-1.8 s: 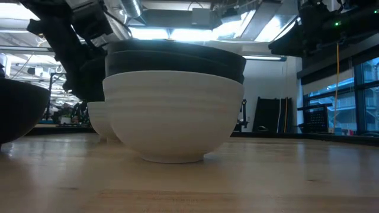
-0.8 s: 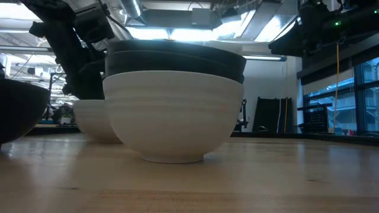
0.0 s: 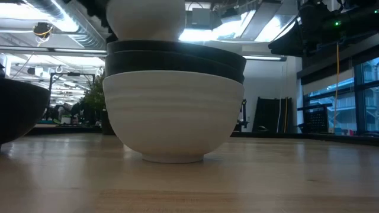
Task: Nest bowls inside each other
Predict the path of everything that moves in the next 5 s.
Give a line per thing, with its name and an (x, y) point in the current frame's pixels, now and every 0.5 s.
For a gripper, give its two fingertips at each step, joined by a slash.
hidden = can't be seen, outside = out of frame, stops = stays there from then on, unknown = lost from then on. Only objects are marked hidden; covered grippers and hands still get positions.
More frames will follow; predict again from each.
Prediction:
white bowl: (146, 20) (158, 12) (166, 31) (169, 59) stops
black bowl: (6, 112) (6, 112) (6, 112) (6, 112) (6, 112) (6, 112) (6, 112) (6, 112) (7, 112) (15, 112) (24, 108)
black bowl: (176, 83) (176, 83) (173, 78) (169, 70) stops
robot's left gripper: (147, 39)/(147, 39) (161, 15)/(161, 15) (175, 67)/(175, 67) (177, 79)/(177, 75) (174, 73)/(172, 62) (120, 40)/(116, 27) (62, 62)/(45, 51) (32, 104)/(9, 97) (55, 106)/(41, 101) (53, 104)/(44, 99) (44, 102)/(44, 102)

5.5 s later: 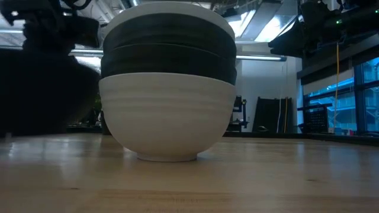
white bowl: (169, 59) (169, 59) (169, 59) (167, 59) (164, 60) (161, 61) stops
black bowl: (39, 91) (117, 7) (146, 7) (152, 21) (156, 35) (160, 50) stops
white bowl: (168, 117) (168, 117) (168, 117) (165, 117) (162, 117) (159, 117) stops
black bowl: (169, 92) (169, 92) (169, 92) (166, 92) (163, 92) (160, 93) stops
black bowl: (169, 70) (169, 70) (169, 70) (166, 71) (163, 72) (160, 73) stops
robot's left gripper: (64, 91)/(64, 91) (122, 10)/(122, 10) (153, 21)/(153, 21) (162, 48)/(162, 48) (168, 56)/(168, 53) (169, 59)/(168, 52) (172, 51)/(170, 41) outside outside (105, 21)/(105, 12) (109, 52)/(112, 48)
robot's right gripper: (271, 37)/(273, 43) (271, 37)/(273, 43) (271, 37)/(273, 43) (271, 37)/(273, 43) (271, 37)/(273, 43) (271, 37)/(273, 43) (271, 37)/(273, 43) (273, 26)/(273, 34) (280, 14)/(280, 22) (270, 32)/(271, 39) (263, 44)/(265, 49)

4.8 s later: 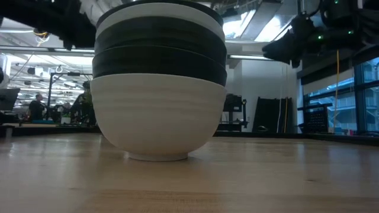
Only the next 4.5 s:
robot's left gripper: (108, 45)/(111, 40) (108, 56)/(112, 52) stops
robot's right gripper: (264, 42)/(265, 48) (263, 45)/(265, 50) (264, 50)/(266, 54) stops

